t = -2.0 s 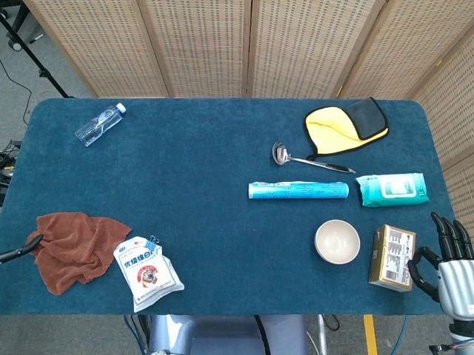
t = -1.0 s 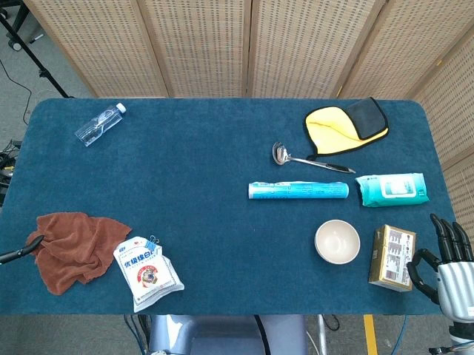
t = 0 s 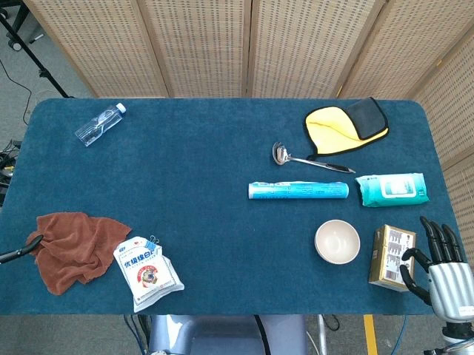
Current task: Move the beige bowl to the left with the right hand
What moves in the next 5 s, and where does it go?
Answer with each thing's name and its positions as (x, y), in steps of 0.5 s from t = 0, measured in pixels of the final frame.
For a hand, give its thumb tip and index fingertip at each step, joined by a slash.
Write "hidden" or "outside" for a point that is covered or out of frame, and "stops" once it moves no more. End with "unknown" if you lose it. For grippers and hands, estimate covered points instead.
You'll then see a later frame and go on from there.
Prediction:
right robot hand: (403, 267)/(404, 259) (381, 263)/(381, 256) (358, 266)/(356, 259) (341, 271)/(340, 263) (336, 271)/(334, 262) (338, 266)/(335, 256) (345, 264)/(343, 254) (353, 264)/(351, 255) (358, 266)/(356, 257) (354, 267)/(352, 257) (348, 271)/(346, 260)

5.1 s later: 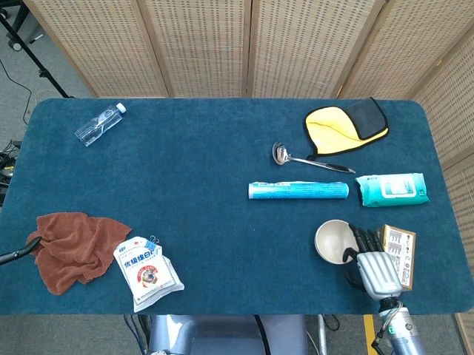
right robot hand: (347, 271)/(344, 261) (341, 271)/(338, 260) (338, 270)/(335, 260) (335, 269)/(332, 258) (334, 268)/(331, 257) (335, 265)/(332, 257) (336, 264)/(333, 258) (337, 266)/(334, 259) (338, 265)/(336, 260) (338, 261)/(337, 256) (339, 256)/(338, 250)

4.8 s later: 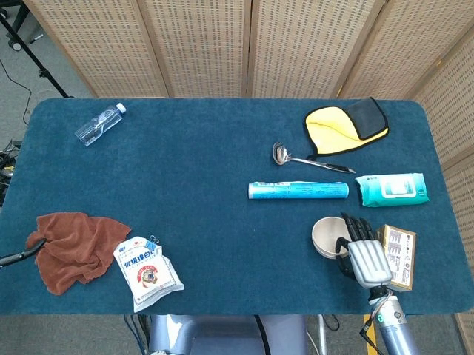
beige bowl: (334, 236) (331, 234) (330, 224) (320, 219) (302, 224) (291, 228) (285, 235) (286, 241) (289, 248) (291, 253) (290, 258)
right robot hand: (338, 257)/(338, 252) (339, 253)/(338, 248) (338, 246)/(338, 240) (329, 242)/(328, 236) (310, 246)/(310, 240) (299, 250)/(298, 244) (292, 256)/(292, 250) (291, 261)/(291, 255) (292, 268)/(292, 259) (293, 271)/(294, 259) (297, 269)/(297, 256)
left robot hand: (45, 240)/(0, 218) (44, 240)/(0, 218) (41, 238)/(0, 217) (38, 237)/(0, 216) (37, 240)/(0, 218) (37, 242)/(0, 220) (36, 242)/(0, 220) (34, 241)/(0, 220) (32, 242)/(0, 221) (30, 242)/(0, 221) (22, 242)/(0, 220)

